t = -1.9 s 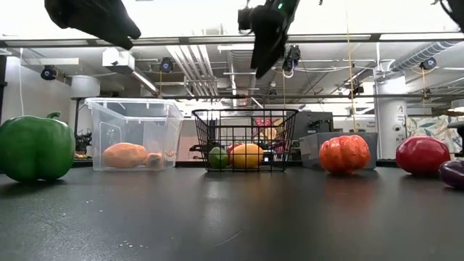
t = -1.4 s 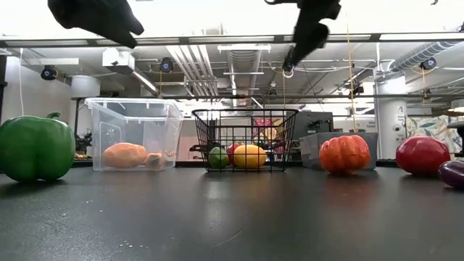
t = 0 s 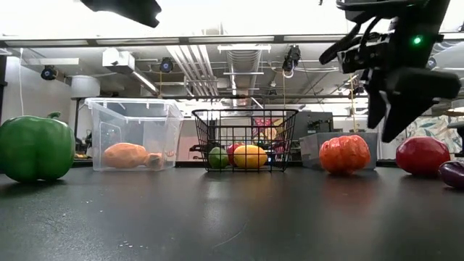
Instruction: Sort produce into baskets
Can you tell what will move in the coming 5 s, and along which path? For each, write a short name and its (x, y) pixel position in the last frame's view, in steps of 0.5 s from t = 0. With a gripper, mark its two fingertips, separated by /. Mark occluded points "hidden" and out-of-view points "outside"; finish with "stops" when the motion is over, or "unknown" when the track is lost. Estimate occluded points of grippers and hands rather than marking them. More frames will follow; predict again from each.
orange pumpkin: (344, 154) (344, 154) (342, 154) (339, 154) (318, 125) (284, 78) (249, 30) (236, 12) (228, 3) (225, 4) (212, 6)
left gripper: (157, 25)/(161, 11) (158, 23)/(163, 11) (158, 22)/(163, 11) (158, 22)/(163, 11) (160, 21)/(164, 8) (163, 18)/(166, 4) (165, 15)/(168, 0) (171, 6)/(178, 0) (203, 2)/(207, 0) (203, 3)/(206, 0) (196, 6)/(202, 0)
right gripper: (386, 142)/(371, 128) (367, 151)/(353, 132) (357, 161)/(345, 139) (352, 159)/(344, 141) (333, 123)/(328, 119) (304, 66)/(301, 82) (276, 9)/(274, 45) (263, 0)/(261, 29) (250, 0)/(249, 12) (250, 0)/(248, 13) (249, 0)/(247, 18)

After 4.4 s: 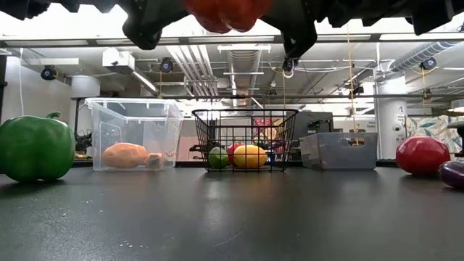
orange pumpkin: (228, 4) (215, 6) (202, 7) (188, 9) (164, 42) (148, 74) (147, 103) (151, 117) (153, 122) (151, 131) (149, 137)
left gripper: (204, 3)/(207, 0) (198, 6)/(203, 0) (191, 9)/(199, 0) (184, 12)/(196, 0) (164, 41)/(172, 30) (151, 71)/(150, 64) (150, 100)/(142, 97) (151, 115)/(147, 110) (152, 119)/(148, 115) (150, 129)/(147, 124) (149, 135)/(147, 129)
right gripper: (250, 0)/(249, 12) (249, 0)/(247, 17) (248, 0)/(246, 22) (246, 0)/(245, 27) (242, 16)/(245, 44) (240, 28)/(245, 55) (242, 35)/(247, 59) (245, 40)/(250, 63) stops

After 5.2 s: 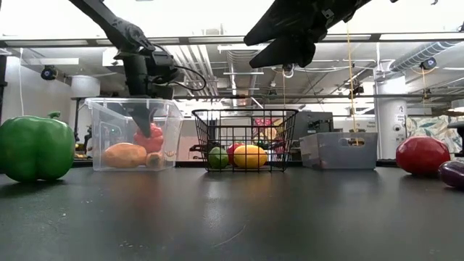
orange pumpkin: (149, 138) (151, 140) (156, 145) stops
left gripper: (148, 137)/(146, 131) (144, 138)/(152, 132) (153, 120)/(155, 116) (149, 88)/(154, 82) (145, 56)/(152, 49) (143, 46)/(151, 37) (145, 53)/(152, 44) (147, 57)/(154, 47) (150, 54)/(157, 44) stops
right gripper: (244, 42)/(250, 65) (244, 42)/(250, 65) (245, 43)/(251, 65) (270, 72)/(268, 76) (295, 102)/(286, 87) (343, 111)/(341, 93) (398, 106)/(429, 97) (431, 120)/(463, 117) (419, 128)/(463, 127) (420, 141)/(463, 142) (427, 154)/(463, 157)

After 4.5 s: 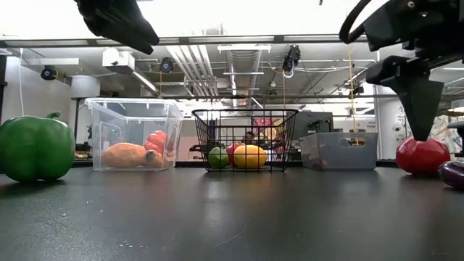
purple eggplant: (454, 175) (454, 175) (453, 175) (449, 169) (374, 115) (308, 77) (317, 99) (332, 136) hidden hidden hidden
left gripper: (151, 53)/(158, 43) (151, 53)/(158, 42) (151, 53)/(159, 42) (152, 52)/(159, 42) (153, 51)/(161, 40) (148, 43)/(151, 25) (146, 40)/(147, 21) stops
right gripper: (420, 141)/(463, 142) (427, 154)/(463, 157) (434, 167)/(463, 172) (432, 168)/(463, 170) (364, 115)/(382, 116) (308, 78)/(315, 79) (317, 101)/(324, 101) (331, 138)/(336, 136) (333, 150)/(342, 147) (330, 134)/(340, 133) (323, 98)/(334, 102)

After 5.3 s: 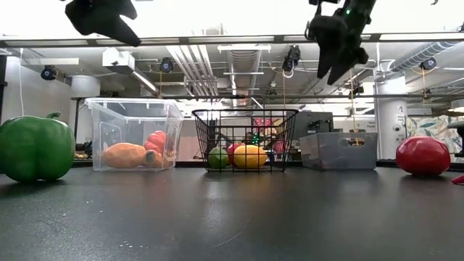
green bell pepper: (36, 148) (36, 148) (36, 148) (37, 148) (42, 149) (46, 149) (57, 134) (102, 65) (133, 48) (138, 83) (137, 113)
left gripper: (138, 45)/(135, 17) (47, 88)/(52, 78) (51, 91)/(60, 88) (54, 95)/(66, 97) (56, 107)/(65, 107) (59, 119)/(64, 117) (63, 106)/(68, 104) (97, 38)/(102, 37) (127, 28)/(130, 26) (137, 66)/(139, 64) (138, 95)/(140, 94)
right gripper: (320, 78)/(330, 84) (318, 65)/(328, 73) (319, 63)/(328, 72) (319, 61)/(328, 71) (318, 61)/(327, 70) (317, 60)/(326, 70) (317, 59)/(326, 70) (317, 63)/(326, 73) (317, 65)/(325, 75) (315, 65)/(323, 75) (313, 65)/(321, 75)

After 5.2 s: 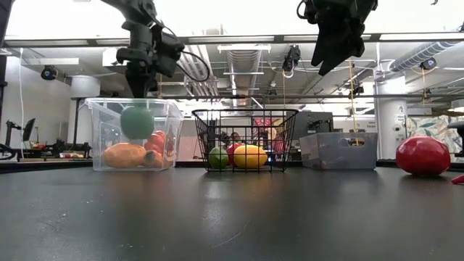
green bell pepper: (137, 123) (128, 122) (147, 135) (145, 137) stops
left gripper: (138, 104)/(141, 103) (131, 104)/(134, 102) (133, 105)/(137, 102) (145, 65)/(149, 59) (138, 47)/(142, 42) (125, 35)/(129, 31) (132, 32)/(137, 28) (139, 28)/(143, 24) stops
right gripper: (313, 65)/(321, 75) (312, 65)/(320, 75) (311, 64)/(319, 74) (310, 64)/(318, 74) (321, 64)/(329, 76) (335, 63)/(343, 79) (385, 85)/(395, 90) (411, 111)/(425, 108) (414, 133)/(431, 125) (414, 151)/(433, 142) (413, 162)/(434, 152)

